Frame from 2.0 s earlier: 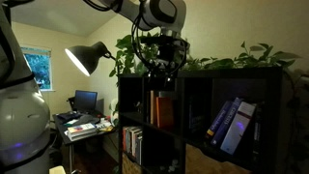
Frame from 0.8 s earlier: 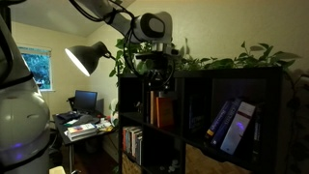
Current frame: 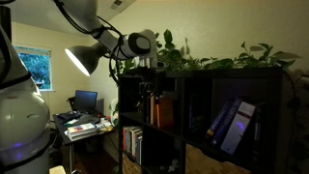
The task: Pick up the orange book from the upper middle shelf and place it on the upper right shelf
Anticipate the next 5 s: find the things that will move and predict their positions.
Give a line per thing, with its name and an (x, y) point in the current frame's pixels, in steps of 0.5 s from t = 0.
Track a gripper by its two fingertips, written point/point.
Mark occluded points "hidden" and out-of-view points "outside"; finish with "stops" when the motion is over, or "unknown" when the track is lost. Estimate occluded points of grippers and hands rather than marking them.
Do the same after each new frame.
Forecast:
black robot gripper: (141, 109)/(157, 109) (141, 109)/(157, 109) (139, 109)/(154, 110) (140, 110)/(155, 110) (143, 110)/(157, 111) (149, 111)/(162, 112) (153, 111)/(165, 112) (154, 111)/(166, 112) (155, 110)/(166, 112) (157, 111)/(165, 112) (158, 111)/(163, 112)

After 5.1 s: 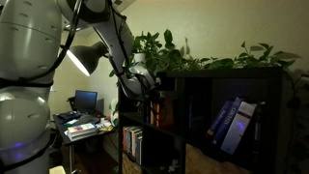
orange book: (165, 112) (163, 111) (162, 110) (161, 110) (160, 110) (157, 113) (156, 115) (164, 112) (169, 113) (172, 114) (176, 115)
black robot gripper: (159, 111)/(162, 112) (157, 110)/(160, 111) (155, 109)/(158, 110) (154, 109)/(157, 109) (153, 109)/(156, 110) (150, 112)/(153, 112) (149, 113)/(152, 114) (155, 110)/(158, 110) (159, 111)/(162, 111) (163, 112)/(166, 112) (167, 113)/(170, 114)

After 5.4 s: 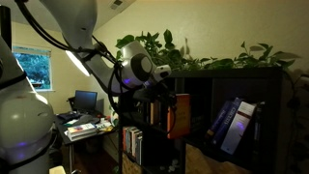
orange book: (179, 116) (180, 119) (188, 120) (197, 120) (203, 121) (205, 122) (206, 121) (200, 118) (194, 114) (190, 111) (191, 113)
black robot gripper: (170, 114)/(173, 115) (172, 117)/(175, 118) (180, 118)/(183, 118) (188, 118)/(191, 119) (192, 120)/(195, 121) (195, 121)/(198, 121) (198, 119)/(201, 120) (193, 116)/(196, 116) (186, 112)/(189, 113) (182, 110)/(185, 110) (182, 112)/(185, 112)

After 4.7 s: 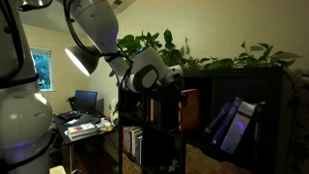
orange book: (189, 110) (192, 114) (195, 116) (197, 117) (198, 116) (200, 120) (202, 124) stops
black robot gripper: (181, 109)/(184, 109) (184, 113)/(186, 113) (187, 115)/(190, 115) (190, 116)/(193, 116) (191, 115)/(194, 115) (195, 116)/(197, 117) (199, 119)/(202, 121) (203, 120)/(206, 123) (206, 120)/(210, 123) (204, 116)/(213, 124) (200, 116)/(215, 124)

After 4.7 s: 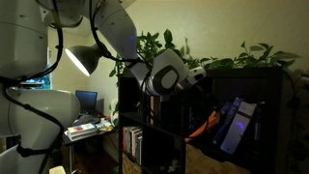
black robot gripper: (201, 115)/(215, 124) (200, 116)/(216, 125) (196, 117)/(213, 126) (193, 119)/(211, 127) (191, 120)/(210, 128) (189, 121)/(209, 129) (188, 124)/(208, 131) (188, 129)/(208, 135) (188, 131)/(207, 138) (190, 131)/(209, 137) (191, 131)/(210, 137)

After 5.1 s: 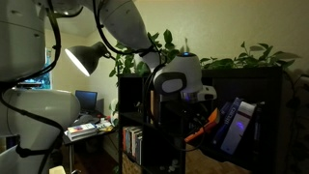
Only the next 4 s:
black robot gripper: (192, 130)/(211, 137) (198, 133)/(207, 137) (205, 134)/(208, 135) (208, 132)/(211, 133) (205, 129)/(208, 130) (203, 127)/(205, 128) (198, 124)/(201, 125) (190, 124)/(193, 125) (185, 124)/(188, 125)

